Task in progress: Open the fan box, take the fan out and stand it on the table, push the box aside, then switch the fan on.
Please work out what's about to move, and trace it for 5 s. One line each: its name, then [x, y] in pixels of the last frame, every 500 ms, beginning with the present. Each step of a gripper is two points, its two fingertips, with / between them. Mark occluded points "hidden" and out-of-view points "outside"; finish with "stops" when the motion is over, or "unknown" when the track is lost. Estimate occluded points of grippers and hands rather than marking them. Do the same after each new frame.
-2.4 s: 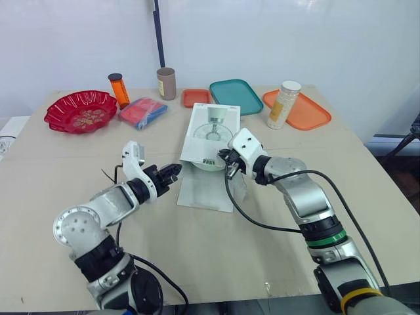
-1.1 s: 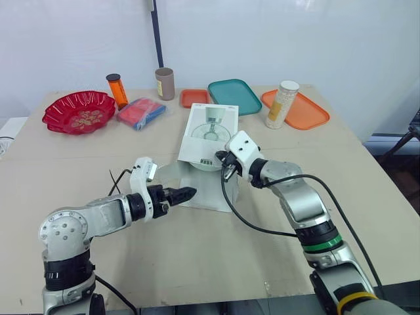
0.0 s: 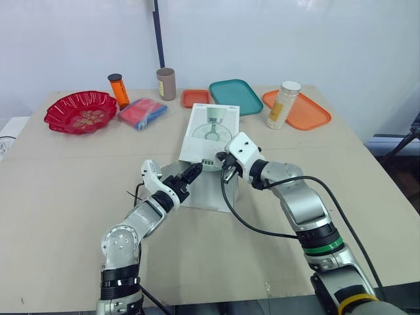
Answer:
white cardboard fan box: [209, 151] [209, 151] [209, 151] [209, 151] [209, 151] [209, 151] [208, 151] [208, 151] [203, 152] [201, 153] [200, 153]
mint green desk fan: [211, 146] [211, 146] [211, 146] [211, 146] [211, 146] [211, 146] [210, 146] [210, 146] [203, 152] [200, 157] [199, 161]
left gripper: [201, 163]/[201, 167] [205, 162]/[206, 166] [209, 160]/[210, 164] [211, 158]/[212, 163] [210, 159]/[211, 164] [209, 160]/[210, 165] [209, 161]/[210, 165] [208, 161]/[210, 164] [200, 169]/[201, 172] [199, 177]/[201, 179] [197, 182]/[199, 184]
right gripper: [217, 156]/[220, 154] [217, 156]/[220, 154] [217, 156]/[220, 154] [217, 156]/[220, 154] [217, 156]/[220, 154] [216, 156]/[220, 154] [216, 156]/[219, 154] [215, 156]/[218, 154] [211, 158]/[214, 156] stops

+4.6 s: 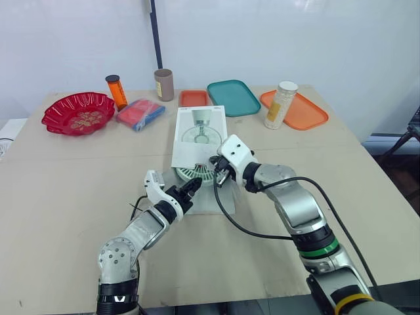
mint green desk fan: [200, 157] [199, 161] [198, 166] [198, 169] [196, 169] [197, 169] [198, 169] [199, 168] [198, 173] [193, 182] [184, 192]
left gripper: [199, 178]/[201, 180] [197, 183]/[198, 185] [193, 192]/[194, 194] [190, 196]/[191, 198] [182, 193]/[183, 195] [174, 186]/[175, 188] [180, 177]/[182, 179] [184, 176]/[186, 178] [183, 186]/[184, 188] [176, 197]/[177, 199] [167, 209]/[168, 211]

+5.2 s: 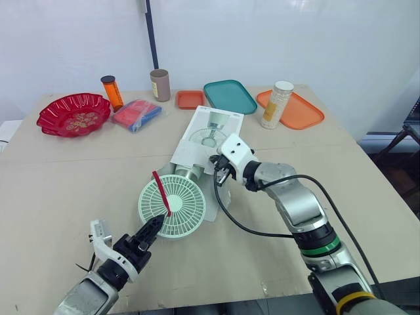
mint green desk fan: [180, 196] [173, 203] [172, 209] [172, 210] [171, 209] [166, 211] stops
left gripper: [163, 214]/[165, 216] [156, 222]/[157, 224] [158, 231]/[159, 233] [158, 232]/[159, 234] [149, 231]/[150, 233] [129, 234]/[131, 235] [115, 233]/[123, 239] [100, 233]/[114, 242] [86, 232]/[105, 246] [99, 206]/[113, 230] [113, 180]/[121, 213]
right gripper: [210, 159]/[213, 157] [209, 160]/[212, 158] [208, 160]/[212, 158] [209, 160]/[213, 158] [210, 160]/[214, 158] [209, 159]/[213, 157] [214, 173]/[217, 159] [218, 186]/[221, 162] [222, 200]/[225, 164] [229, 212]/[228, 172] [236, 224]/[232, 180]

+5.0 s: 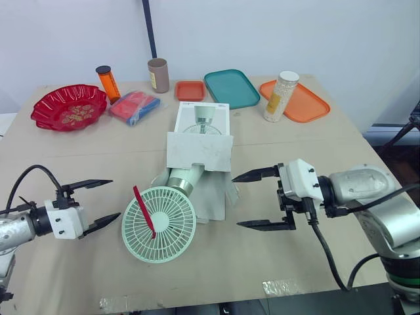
mint green desk fan: [167, 211] [169, 211] [171, 211] [168, 210] [169, 209] [169, 205] [168, 205] [167, 209] [164, 209] [161, 198] [158, 186]
left gripper: [113, 180]/[121, 213] [130, 190]/[135, 221] [141, 195]/[143, 222] [148, 193]/[145, 217] [156, 201]/[150, 220] [155, 197]/[149, 212] [153, 197]/[147, 214] [152, 200]/[145, 221] [148, 198]/[141, 221] [142, 180]/[137, 209] [135, 163]/[136, 194]
right gripper: [236, 224]/[232, 180] [237, 225]/[232, 182] [236, 227]/[230, 184] [234, 227]/[228, 184] [232, 226]/[227, 184] [232, 225]/[226, 183] [231, 223]/[227, 181] [230, 220]/[227, 178] [229, 218]/[227, 177] stops

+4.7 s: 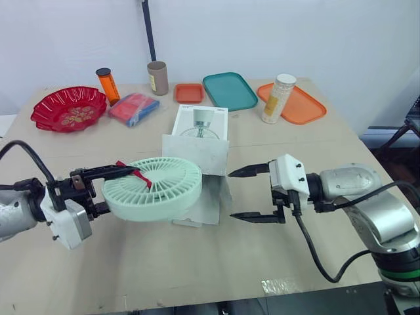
mint green desk fan: [159, 191] [157, 183] [149, 175] [120, 171] [83, 177] [45, 182] [25, 181] [31, 169] [37, 157] [40, 151] [40, 151]
left gripper: [140, 169]/[136, 201] [132, 159]/[136, 189] [118, 150]/[131, 180] [82, 150]/[110, 179] outside outside outside outside [3, 143]/[35, 168] [6, 145]/[41, 170] [6, 143]/[38, 167]
right gripper: [230, 215]/[228, 175] [230, 214]/[228, 175] [230, 212]/[230, 173] [230, 207]/[231, 169] [228, 208]/[227, 170] [225, 209]/[223, 170] [223, 210]/[220, 171] [222, 211]/[220, 172] [222, 213]/[220, 173] [222, 215]/[220, 176] [221, 218]/[219, 178]

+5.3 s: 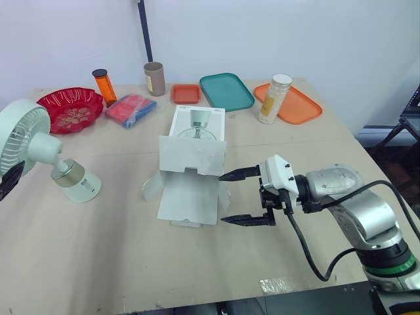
white cardboard fan box: [193, 157] [193, 157] [193, 157] [193, 157] [193, 157] [193, 157] [190, 158] [190, 156] [197, 157] [214, 162] [231, 168]
left gripper: [0, 138]/[25, 161] [0, 153]/[16, 172] [6, 166]/[36, 191] [34, 175]/[69, 205] [74, 181]/[97, 214] [114, 187]/[126, 223] [124, 190]/[137, 224] [126, 190]/[141, 223] [131, 188]/[146, 220] [138, 181]/[152, 214] [145, 175]/[157, 207]
right gripper: [220, 219]/[217, 179] [219, 218]/[215, 178] [219, 217]/[215, 177] [218, 211]/[220, 176] [217, 202]/[228, 174] [215, 192]/[237, 172] [203, 183]/[223, 167] [208, 175]/[219, 167] [221, 170]/[225, 167] [244, 171]/[248, 167] [267, 172]/[271, 167]

